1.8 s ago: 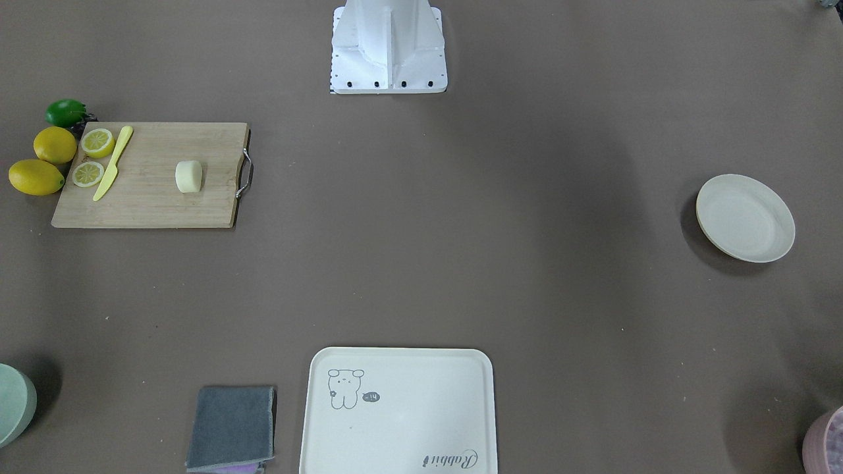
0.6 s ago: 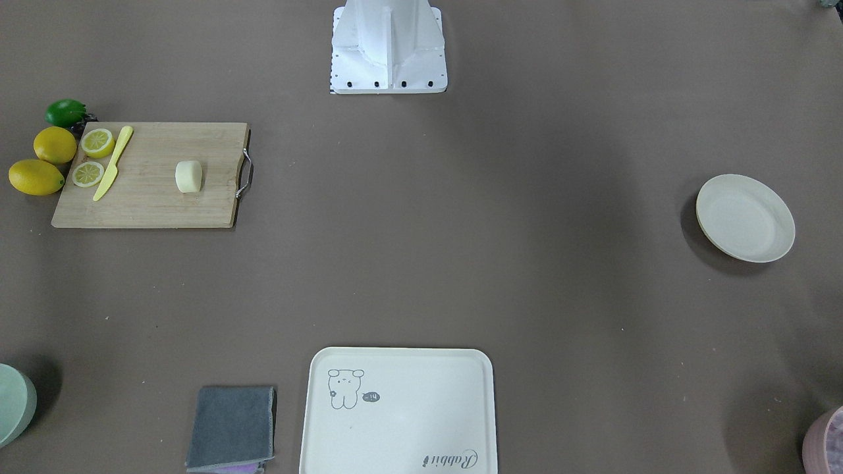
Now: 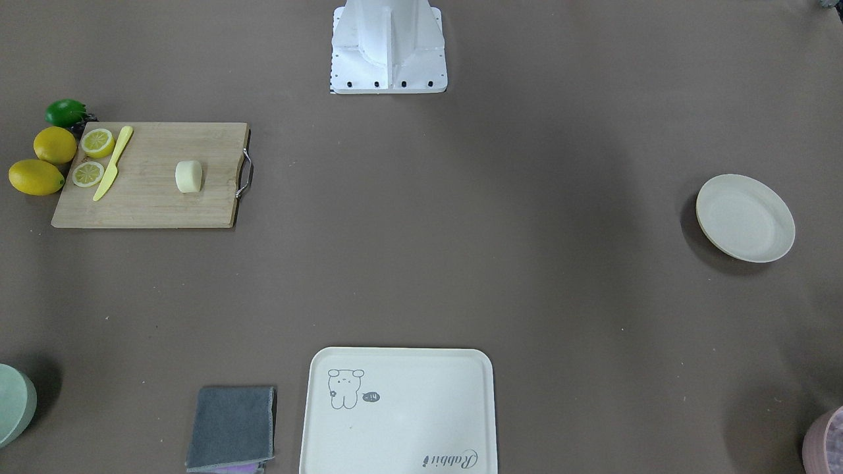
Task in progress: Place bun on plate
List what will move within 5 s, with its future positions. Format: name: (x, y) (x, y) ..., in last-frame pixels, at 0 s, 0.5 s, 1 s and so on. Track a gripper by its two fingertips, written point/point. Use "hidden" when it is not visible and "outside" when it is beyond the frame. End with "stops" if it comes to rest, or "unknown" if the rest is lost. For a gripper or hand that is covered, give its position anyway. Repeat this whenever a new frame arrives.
robot's left gripper: outside outside outside outside/(834, 245) outside/(806, 246) (818, 265)/(773, 250) (819, 268)/(774, 250) (813, 261)/(771, 241) (812, 258)/(772, 235) (806, 254)/(772, 234) (790, 252)/(765, 236)

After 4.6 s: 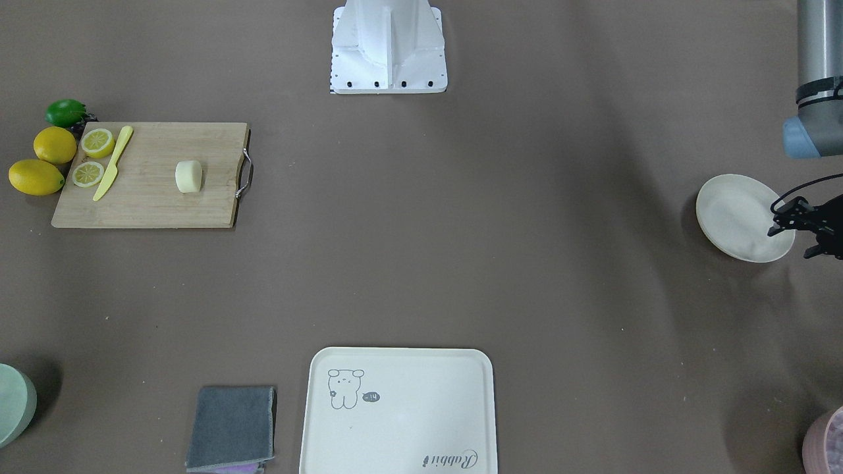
round cream plate: (746, 217) (745, 224) (744, 230) (737, 240) (700, 261) (592, 249) (484, 238) (399, 222) (378, 202) (376, 208) (375, 212)
robot's left gripper: (803, 254)/(770, 233) (786, 251)/(766, 238) (784, 250)/(781, 248) (797, 259)/(795, 258) (765, 276)/(763, 275) (640, 269)/(638, 268) (516, 255)/(514, 254) (446, 227)/(444, 227) (428, 212)/(425, 211) (455, 228)/(418, 209) (556, 268)/(509, 246)
robot's right gripper: outside outside outside outside outside outside outside outside outside outside (3, 242)/outside

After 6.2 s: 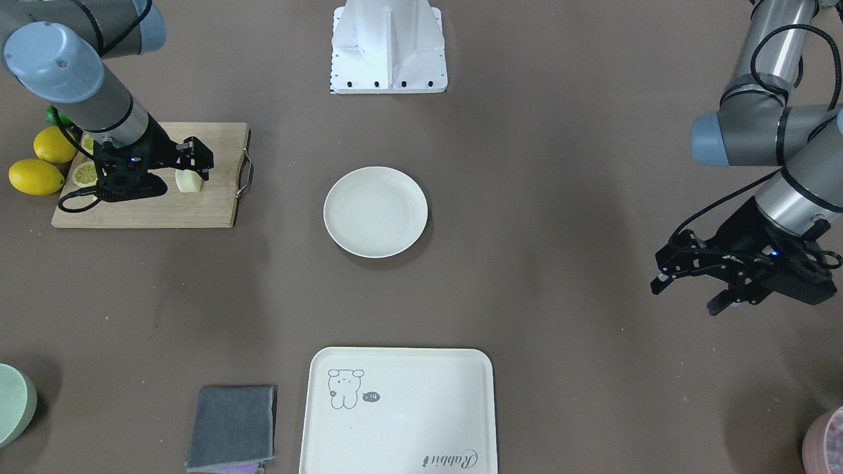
pale steamed bun: (188, 176) (188, 176) (188, 176) (189, 178) (190, 181) (192, 185) (214, 191) (267, 202) (321, 214) (364, 220) (381, 215)
robot's left gripper: (708, 311)/(655, 291) (714, 305)/(662, 285) (712, 306)/(661, 287) (711, 310)/(658, 291) (710, 309)/(658, 289) (709, 308)/(657, 288) (683, 305)/(633, 285) (665, 304)/(616, 282) (669, 307)/(619, 284) (690, 320)/(636, 300) (704, 322)/(649, 302)
robot's right gripper: (204, 179)/(152, 185) (202, 175)/(152, 179) (200, 173)/(151, 177) (204, 172)/(158, 176) (201, 173)/(171, 176) (196, 174)/(189, 175) (209, 191)/(201, 192) (269, 213)/(263, 214) (330, 214)/(325, 216) (365, 218)/(360, 220) (391, 201)/(371, 213)

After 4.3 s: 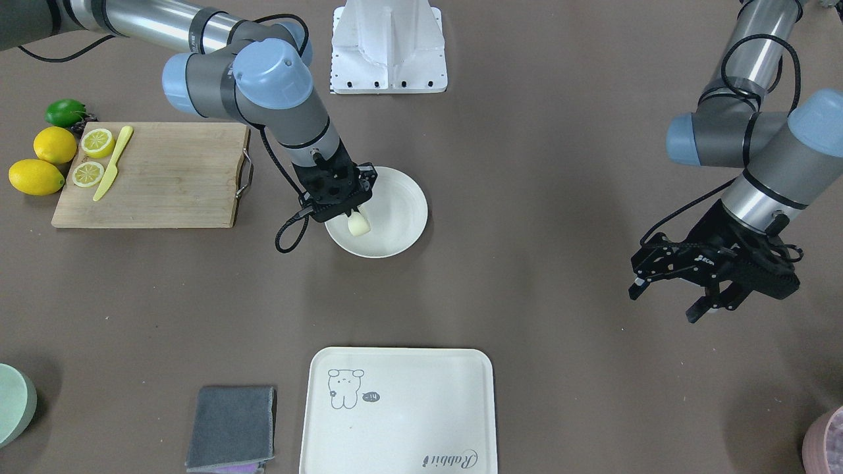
pale steamed bun: (358, 221) (376, 217) (393, 212) (407, 208) stops
robot's left gripper: (686, 316)/(633, 295) (697, 321)/(642, 301) (720, 324)/(664, 305) (794, 326)/(736, 310) outside outside outside outside outside outside outside
robot's right gripper: (357, 221)/(352, 223) (382, 207)/(373, 212) (401, 192)/(365, 213) (390, 196)/(344, 224) (300, 231)/(245, 264) (138, 262)/(72, 296) outside outside outside outside outside

